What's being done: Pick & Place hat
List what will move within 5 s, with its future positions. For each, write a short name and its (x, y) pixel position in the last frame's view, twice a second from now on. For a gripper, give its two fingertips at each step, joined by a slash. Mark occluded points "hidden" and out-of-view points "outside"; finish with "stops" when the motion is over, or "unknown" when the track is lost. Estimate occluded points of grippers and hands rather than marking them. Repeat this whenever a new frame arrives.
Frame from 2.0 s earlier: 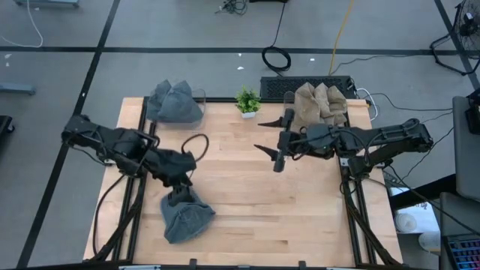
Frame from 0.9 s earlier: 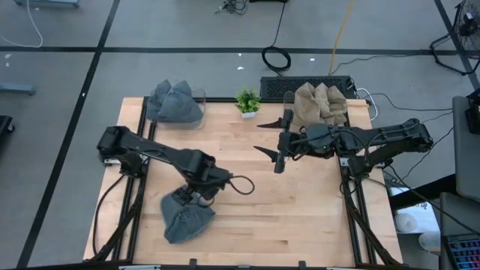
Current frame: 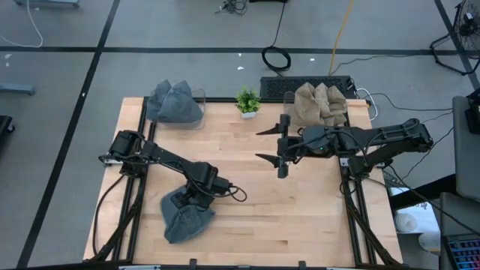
blue-gray baseball cap: (187, 215) (187, 214) (191, 207) (194, 201) (198, 175) (202, 120) (225, 94) (253, 75) (270, 85) stops
robot's left gripper: (192, 193)/(181, 202) (189, 198)/(188, 199) (187, 194)/(187, 194) (185, 179)/(185, 180) (193, 162)/(192, 163) (188, 111)/(188, 111) (204, 83)/(205, 83) (229, 76)/(229, 76) (245, 84)/(245, 84) (245, 87)/(245, 87) (239, 91)/(242, 100)
robot's right gripper: (256, 154)/(257, 135) (255, 153)/(256, 135) (255, 147)/(258, 128) (255, 129)/(263, 112) (255, 130)/(263, 112) (255, 126)/(263, 108) (255, 118)/(266, 97) (258, 111)/(271, 91) (258, 113)/(271, 92) (265, 103)/(267, 99) (278, 91)/(278, 91)

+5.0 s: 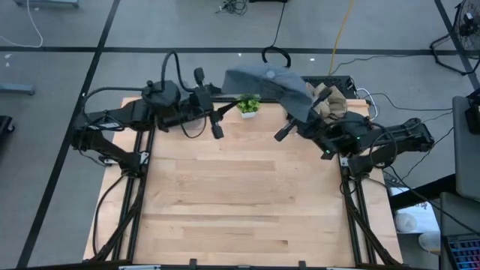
blue-gray baseball cap: (270, 89) (259, 97) (237, 118) (223, 126) (221, 129) (220, 130) (213, 124) (191, 105) (183, 102) (189, 118) (195, 145)
robot's left gripper: (239, 91)/(242, 100) (201, 81)/(208, 102) (195, 95)/(199, 117) (211, 109)/(213, 130) (212, 108)/(214, 129) (213, 119)/(213, 120) (203, 106)/(203, 106) (189, 83)/(189, 83) (185, 77)/(185, 77) (193, 105)/(193, 105) (181, 116)/(181, 116)
robot's right gripper: (278, 91)/(278, 91) (280, 97)/(280, 97) (258, 114)/(258, 114) (244, 124)/(244, 124) (244, 124)/(244, 124) (242, 126)/(242, 126) (246, 129)/(249, 123) (256, 124)/(260, 119) (254, 122)/(259, 116) (236, 137)/(243, 123) (229, 154)/(231, 137)

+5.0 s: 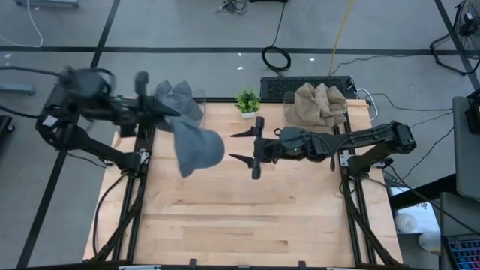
blue-gray baseball cap: (195, 145) (172, 150) (203, 140) (204, 137) (209, 140) (221, 139) (226, 126) (237, 101) (235, 101) (235, 106) (235, 107)
robot's left gripper: (181, 116)/(181, 116) (162, 120)/(162, 120) (190, 116)/(190, 116) (199, 115)/(199, 115) (200, 114)/(200, 114) (204, 120)/(204, 120) (197, 100)/(198, 110) (170, 85)/(172, 103) (188, 88)/(190, 100) (205, 114)/(202, 126) (213, 120)/(211, 131)
robot's right gripper: (229, 154)/(231, 137) (228, 142)/(227, 135) (229, 141)/(228, 145) (233, 133)/(229, 137) (232, 136)/(227, 138) (236, 132)/(232, 132) (248, 128)/(248, 128) (255, 111)/(255, 111) (251, 113)/(251, 113) stops

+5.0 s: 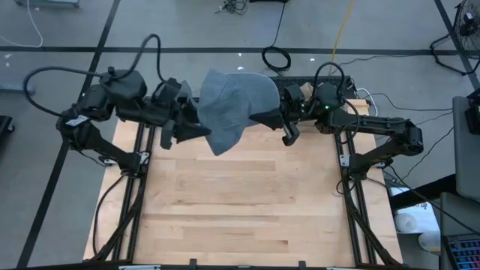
blue-gray baseball cap: (235, 107) (228, 111) (221, 116) (205, 97) (190, 78) (180, 71) (181, 82) (182, 93) (182, 99) stops
robot's left gripper: (213, 120)/(211, 131) (212, 125)/(211, 126) (195, 101)/(195, 101) (180, 75)/(180, 75) (185, 62)/(185, 62) (191, 67)/(191, 67) (193, 76)/(193, 76) (179, 83)/(179, 83) (181, 84)/(181, 84) (177, 90)/(177, 90) (185, 91)/(185, 91)
robot's right gripper: (250, 115)/(250, 115) (251, 115)/(251, 115) (246, 120)/(245, 116) (251, 132)/(248, 119) (250, 129)/(248, 112) (251, 124)/(249, 107) (251, 127)/(249, 109) stops

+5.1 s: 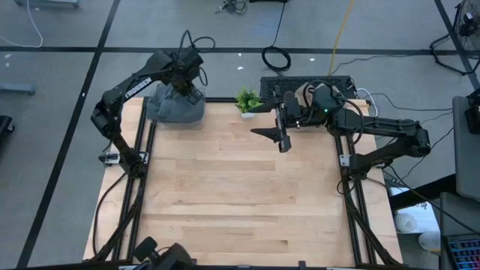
robot's left gripper: (186, 91)/(186, 91) (184, 95)/(185, 96) (186, 83)/(195, 90) (203, 87)/(211, 91) (193, 97)/(193, 98) (175, 108)/(175, 108) (177, 96)/(178, 96) (165, 87)/(169, 94) (138, 99)/(140, 122) (123, 123)/(121, 149) (137, 135)/(132, 159)
robot's right gripper: (251, 129)/(249, 112) (251, 129)/(249, 112) (251, 130)/(248, 113) (250, 132)/(248, 115) (250, 132)/(248, 116) (251, 137)/(248, 120) (250, 135)/(248, 118) (250, 133)/(248, 118) (250, 137)/(248, 123) (259, 145)/(258, 131) (290, 168)/(285, 154)

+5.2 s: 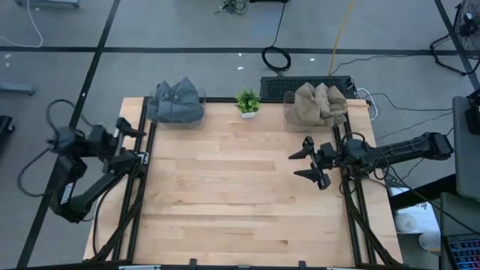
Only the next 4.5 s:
robot's left gripper: (147, 135)/(141, 157) (166, 128)/(164, 147) (177, 120)/(178, 134) (185, 135)/(182, 150) (187, 146)/(184, 162) (189, 157)/(185, 172) (189, 161)/(183, 176) stops
robot's right gripper: (294, 171)/(289, 158) (292, 170)/(289, 157) (293, 167)/(291, 155) (292, 162)/(292, 151) (292, 152)/(295, 141) (293, 148)/(298, 141) (293, 147)/(298, 139) (293, 147)/(298, 139) (302, 140)/(305, 133) (315, 133)/(315, 127)

